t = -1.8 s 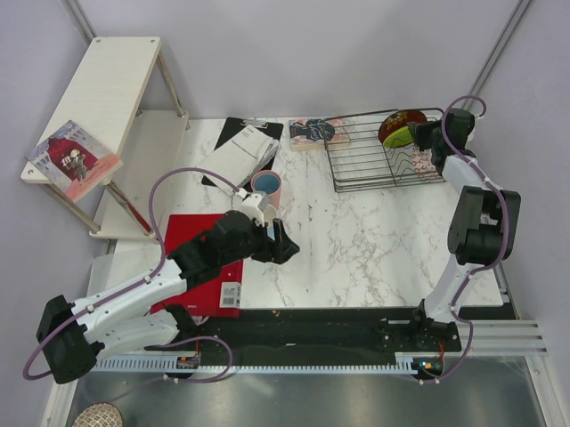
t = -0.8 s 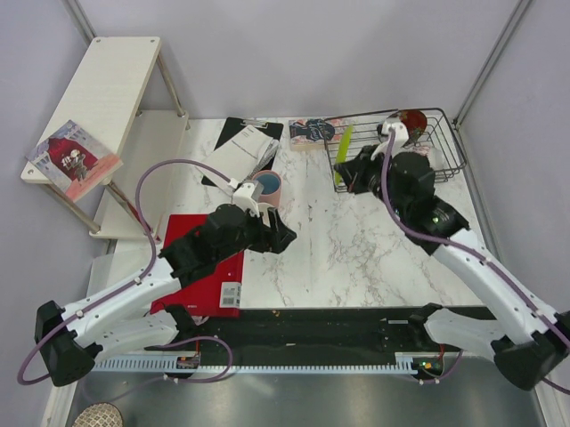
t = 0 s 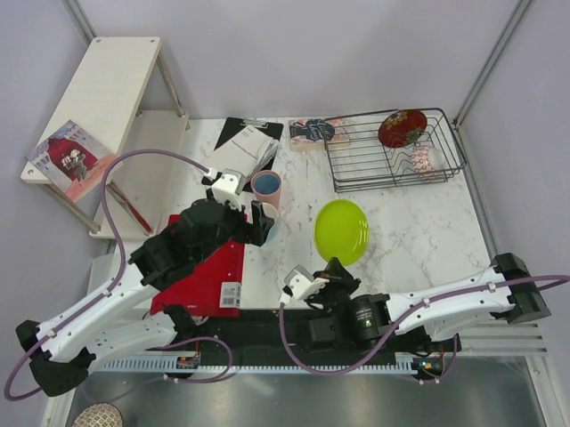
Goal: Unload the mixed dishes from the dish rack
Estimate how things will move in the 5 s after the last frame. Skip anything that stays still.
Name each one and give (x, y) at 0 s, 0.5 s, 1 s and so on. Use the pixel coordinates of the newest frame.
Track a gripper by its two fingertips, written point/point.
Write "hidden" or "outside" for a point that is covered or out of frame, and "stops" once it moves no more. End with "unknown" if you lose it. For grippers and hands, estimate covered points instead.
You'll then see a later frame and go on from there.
lime green plate: (341, 232) (326, 245) (321, 247) (315, 249) (319, 249) (316, 243) (321, 244) (336, 251) (344, 247) stops
robot's left gripper: (245, 211)/(273, 220) (263, 220)/(286, 239) (278, 214)/(300, 236) (286, 231)/(303, 248) (297, 238)/(297, 238) (297, 236)/(297, 236) (297, 227)/(297, 227) (317, 241)/(317, 241) (327, 239)/(327, 239) (311, 236)/(330, 241) (311, 194)/(335, 203)
robot's right gripper: (333, 258)/(333, 258) (324, 273)/(324, 273) (314, 280)/(314, 280) (315, 275)/(315, 275) (316, 275)/(316, 275) (313, 282)/(324, 261) (374, 224)/(401, 212) (384, 217)/(411, 212) (383, 219)/(411, 214) (383, 221)/(411, 215) (405, 204)/(429, 205)

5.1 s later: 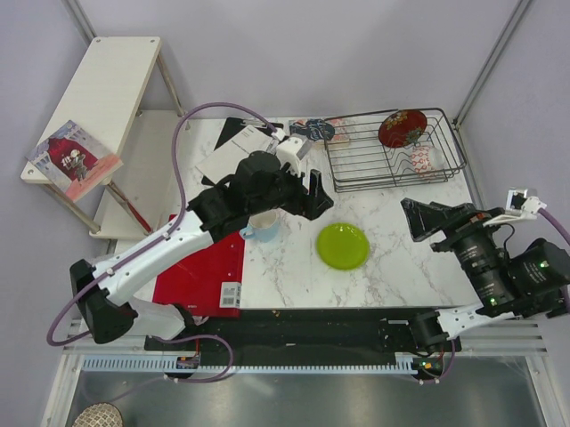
red floral plate: (402, 128) (402, 128) (402, 128) (402, 128) (402, 128) (402, 128) (402, 130) (402, 131) hidden hidden (348, 196)
robot's left gripper: (309, 192)/(332, 202) (294, 205)/(316, 217) (280, 207)/(304, 219) (275, 210)/(300, 221) (272, 214)/(297, 222) (272, 216)/(297, 224) (273, 217)/(298, 225) (274, 217)/(298, 225) (274, 219)/(297, 226) (266, 215)/(289, 218) (246, 204)/(275, 202)
robot's right gripper: (400, 199)/(426, 201) (328, 157)/(372, 156) (389, 81)/(416, 97) (391, 102)/(400, 113) (393, 103)/(400, 114) (393, 113)/(399, 123) (388, 119)/(390, 122) (389, 128)/(389, 128) (386, 114)/(386, 114) (356, 163)/(356, 163) (338, 224)/(338, 224)

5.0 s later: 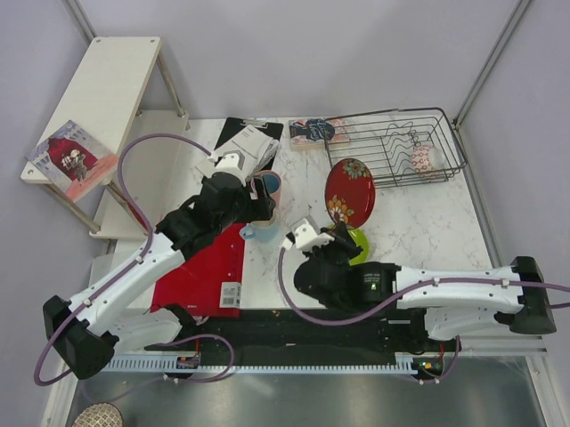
red floral plate: (349, 193) (335, 230) (337, 231) (335, 233) (334, 237) (333, 234) (340, 237) (347, 241) (346, 241) (343, 243) (341, 244)
robot's left gripper: (246, 204)/(274, 202) (265, 209)/(291, 215) (281, 209)/(303, 219) (302, 223)/(312, 229) (313, 223)/(313, 223) (306, 220)/(306, 220) (320, 221)/(320, 221) (329, 228)/(329, 228) (328, 229)/(328, 229) (312, 222)/(334, 224) (304, 199)/(329, 207)
robot's right gripper: (340, 221)/(340, 221) (335, 258)/(335, 258) (337, 259)/(337, 259) (335, 262)/(335, 262) (332, 263)/(332, 263) (313, 266)/(343, 246) (386, 212)/(417, 210) (375, 215)/(407, 213) (375, 218)/(407, 216) (375, 220)/(406, 218) (359, 220)/(395, 215)

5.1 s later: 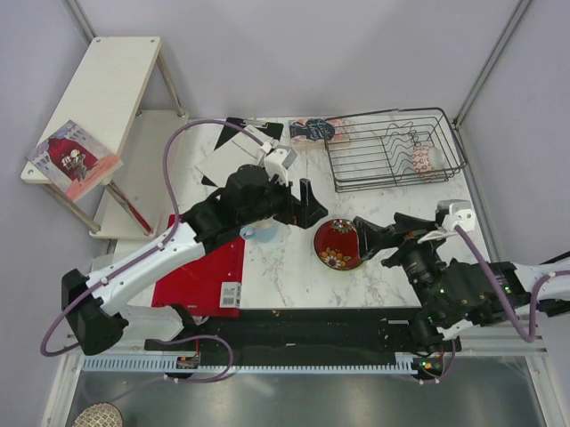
robot's left gripper: (301, 202)/(326, 210) (277, 211)/(304, 220) (272, 218)/(298, 227) (270, 222)/(297, 231) (271, 223)/(297, 232) (271, 225)/(297, 234) stops
robot's right gripper: (353, 217)/(391, 212) (344, 133)/(382, 140) (393, 104)/(420, 121) (413, 136)/(441, 145) (413, 160)/(440, 163) (409, 164)/(435, 162) (415, 160)/(438, 159) (420, 158)/(440, 158) (413, 156)/(434, 156) (413, 153)/(434, 154) (417, 155)/(438, 157)

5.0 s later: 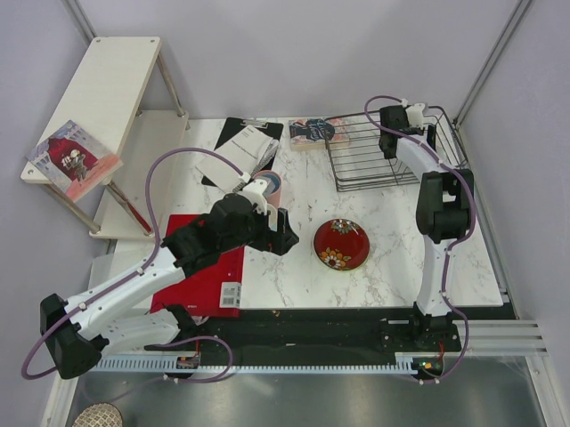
robot's right gripper: (417, 156)/(438, 157) (426, 158)/(443, 160) (445, 163)/(451, 163) (448, 165)/(453, 165) (460, 164)/(477, 168) (456, 171)/(473, 175) (454, 162)/(472, 169) (450, 158)/(468, 164) (449, 162)/(464, 168) (461, 162)/(464, 163) (463, 164)/(464, 165)

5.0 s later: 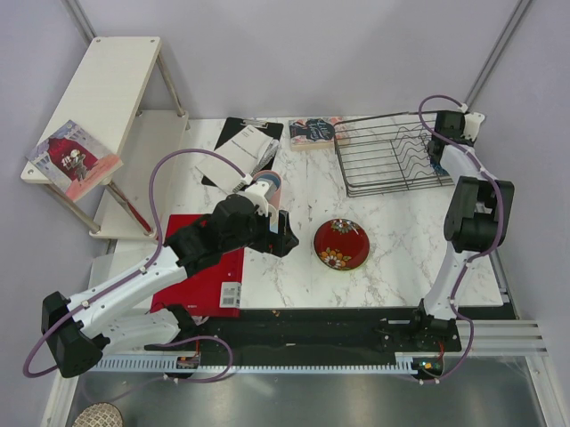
blue and red patterned bowl: (446, 161) (441, 143) (423, 127) (385, 174) (387, 231) (368, 243) (357, 237) (348, 233) (343, 235) stops
robot's left gripper: (271, 232)/(297, 241) (272, 233)/(298, 242) (271, 232)/(297, 241) (268, 229)/(295, 237) (283, 228)/(309, 234) (287, 229)/(313, 234) (268, 221)/(296, 225) (263, 223)/(292, 227) (263, 227)/(291, 231) stops
robot's right gripper: (463, 164)/(464, 165) (458, 153)/(458, 154) (445, 125)/(446, 126) (396, 189)/(396, 190) (401, 242)/(402, 243) (379, 256)/(380, 256) (369, 248)/(370, 249) (360, 244)/(361, 244) (356, 245)/(357, 246) (352, 245)/(359, 248) (352, 233)/(368, 240)

